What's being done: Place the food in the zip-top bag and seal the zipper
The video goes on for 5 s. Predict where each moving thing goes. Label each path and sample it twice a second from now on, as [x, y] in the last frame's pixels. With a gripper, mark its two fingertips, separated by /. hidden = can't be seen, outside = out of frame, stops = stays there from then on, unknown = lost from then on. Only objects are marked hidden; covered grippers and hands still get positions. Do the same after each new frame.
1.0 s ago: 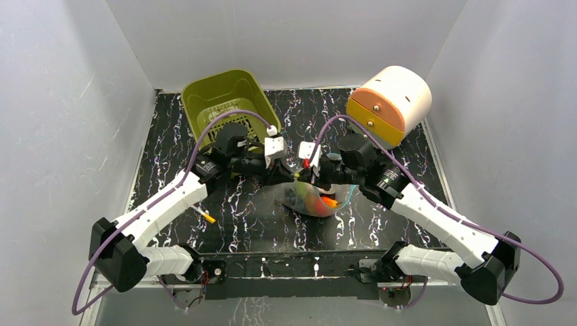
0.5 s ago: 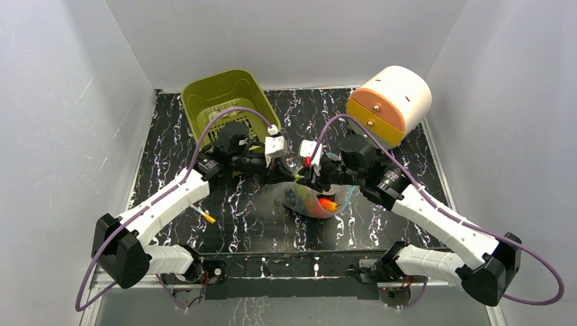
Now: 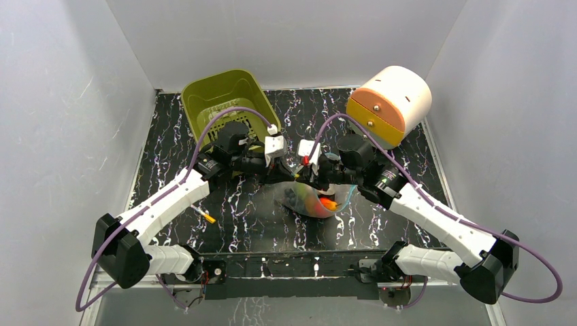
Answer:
clear zip-top bag with toy food: [314, 196] [311, 195] [308, 193] [309, 194] [309, 194] [309, 194] [309, 194] [307, 194] [298, 194] [295, 192] [292, 189]
robot's left gripper: [296, 179]/[296, 179] [296, 178]/[296, 178] [288, 172]/[288, 172] [286, 166]/[286, 175] [289, 168]/[289, 174] [288, 176]/[287, 176] [290, 175]/[289, 176] [287, 175]/[287, 175] [278, 174]/[278, 174] [265, 171]/[265, 171] [259, 165]/[259, 165]
robot's right gripper: [296, 178]/[296, 176] [295, 176]/[295, 176] [299, 175]/[299, 175] [296, 178]/[296, 178] [294, 178]/[294, 178] [293, 177]/[293, 177] [292, 177]/[292, 177] [294, 175]/[294, 175] [299, 177]/[299, 177] [306, 175]/[306, 175] [317, 173]/[317, 173]

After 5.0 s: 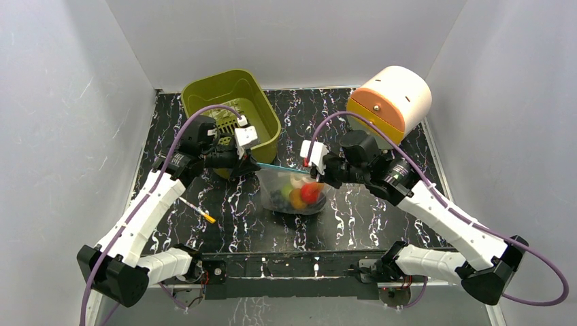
clear zip-top bag with toy food: [292, 190] [293, 190] [295, 193] [294, 194] [290, 194] [286, 194] [285, 194] [289, 197] [302, 202] [309, 192] [318, 188]
robot's left gripper: [260, 166]/[260, 166] [254, 162]/[254, 162] [267, 151]/[269, 166] [291, 169]/[289, 183] [297, 177]/[297, 177] [290, 176]/[290, 176] [285, 176]/[285, 176] [285, 175]/[285, 175] [286, 172]/[286, 180] [279, 144]/[289, 162] [260, 126]/[279, 140]
robot's right gripper: [312, 174]/[312, 174] [329, 177]/[329, 177] [314, 176]/[314, 175] [306, 174]/[306, 174] [304, 174]/[304, 174] [314, 175]/[314, 174] [323, 175]/[323, 174] [320, 179]/[320, 179] [325, 180]/[325, 180] [336, 167]/[336, 167] [342, 157]/[356, 151]

